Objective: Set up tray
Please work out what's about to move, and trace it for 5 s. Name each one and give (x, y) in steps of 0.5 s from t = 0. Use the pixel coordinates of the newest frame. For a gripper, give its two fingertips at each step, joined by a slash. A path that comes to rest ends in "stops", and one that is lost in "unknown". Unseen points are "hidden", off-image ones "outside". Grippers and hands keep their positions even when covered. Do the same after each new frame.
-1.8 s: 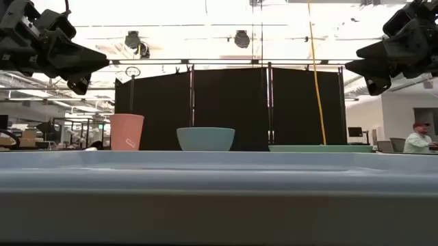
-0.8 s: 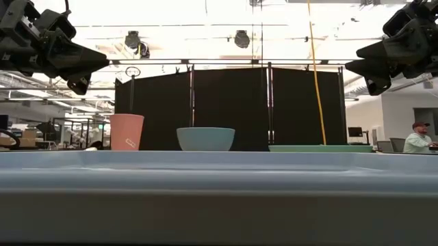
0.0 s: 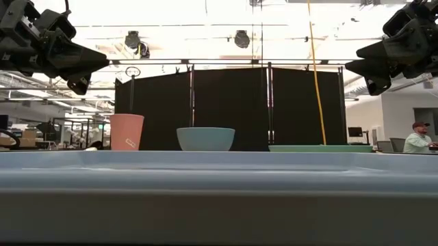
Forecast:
robot's left gripper: (126, 64)/(124, 60) (126, 64)/(124, 60) (126, 64)/(124, 60) (126, 64)/(124, 60) (126, 64)/(124, 60) (126, 63)/(124, 60) (132, 62)/(132, 58) (110, 74)/(114, 72) (115, 101)/(118, 100) (118, 115)/(129, 112) (122, 121)/(132, 119)

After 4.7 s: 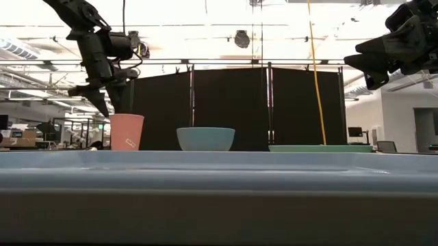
pink cup: (127, 133) (127, 123) (128, 113) (125, 81) (106, 111) (102, 126) stops
robot's left gripper: (121, 115)/(131, 111) (121, 126)/(130, 124) (130, 115)/(130, 115) (133, 79)/(133, 79) (120, 101)/(120, 101) (120, 112)/(121, 112) (123, 111)/(128, 109) (162, 51)/(166, 48) (149, 63)/(150, 58) (142, 67)/(143, 61) (141, 72)/(142, 67)
robot's right gripper: (357, 56)/(347, 65) (357, 56)/(347, 65) (357, 56)/(347, 65) (357, 56)/(347, 65) (351, 55)/(344, 64) (351, 54)/(344, 63) (351, 55)/(344, 64) (351, 52)/(343, 61) (338, 51)/(338, 59) (321, 67)/(325, 70) (288, 110)/(293, 112)

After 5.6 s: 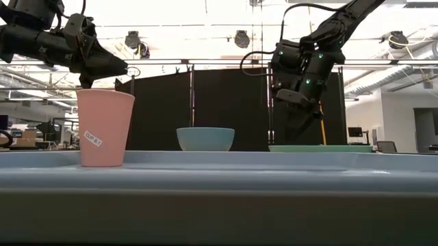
green plate: (320, 149) (320, 149) (306, 133) (289, 109) (278, 74) (248, 67) (186, 72) (151, 71) (129, 93) (127, 142) (127, 143)
robot's right gripper: (289, 132)/(294, 133) (296, 144)/(301, 145) (298, 146)/(298, 146) (280, 61)/(280, 61) (306, 5)/(306, 5) outside outside outside (188, 23)/(188, 25) (191, 4)/(180, 57) outside

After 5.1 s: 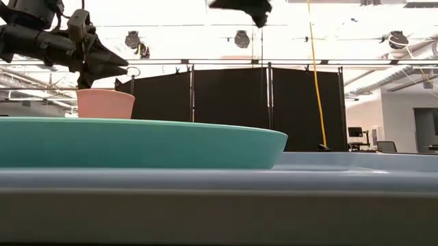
blue bowl: hidden hidden hidden hidden hidden hidden (199, 94) (153, 8) (114, 37) (103, 72) (109, 88)
robot's left gripper: (141, 72)/(142, 65) (154, 82)/(158, 76) (178, 96)/(183, 90) (192, 108)/(197, 104) (184, 117)/(190, 114) (187, 136)/(193, 133) (198, 106)/(199, 106) (166, 24)/(166, 24) (143, 81)/(143, 80) (136, 114)/(136, 114) (139, 115)/(139, 114)
robot's right gripper: outside/(226, 12) (297, 66)/(302, 65) (326, 65)/(329, 69) (339, 44)/(339, 50) stops

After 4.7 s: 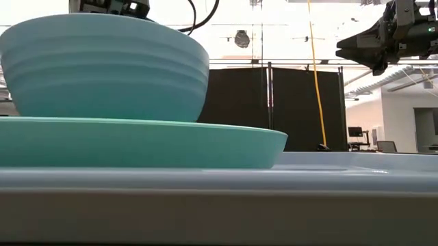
blue bowl: (104, 81) (112, 93) (122, 91) (128, 90) stops
yellow cloth napkin: hidden hidden hidden hidden hidden hidden hidden hidden hidden (415, 153) (407, 146)
robot's left gripper: (139, 115)/(139, 114) (134, 115)/(138, 110) (172, 54)/(176, 41) (176, 27)/(178, 20) (178, 55)/(180, 51) (153, 48)/(152, 42) (134, 50)/(129, 43) (132, 57)/(127, 50) (132, 59)/(127, 53) stops
robot's right gripper: (339, 42)/(338, 49) (339, 42)/(338, 49) (339, 42)/(338, 49) (355, 84)/(357, 91) (403, 132)/(407, 135) outside outside outside outside (415, 146)/(423, 152) (401, 134)/(402, 134)

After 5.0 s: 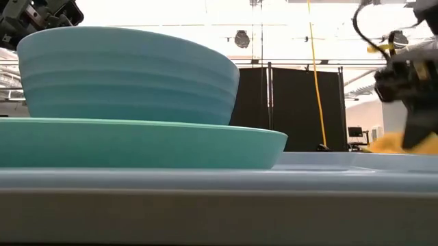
yellow cloth napkin: (407, 146) (396, 94) (393, 63) (396, 36) (361, 115) (353, 136) (345, 148) (339, 147) (332, 146) (336, 152) (347, 162)
robot's right gripper: (401, 134)/(402, 134) (360, 17)/(360, 18) outside outside (352, 79)/(352, 80) (345, 139)/(345, 139) (332, 138)/(332, 140) (327, 126)/(329, 141) (307, 105)/(310, 122) (295, 77)/(298, 96) (310, 72)/(310, 73)

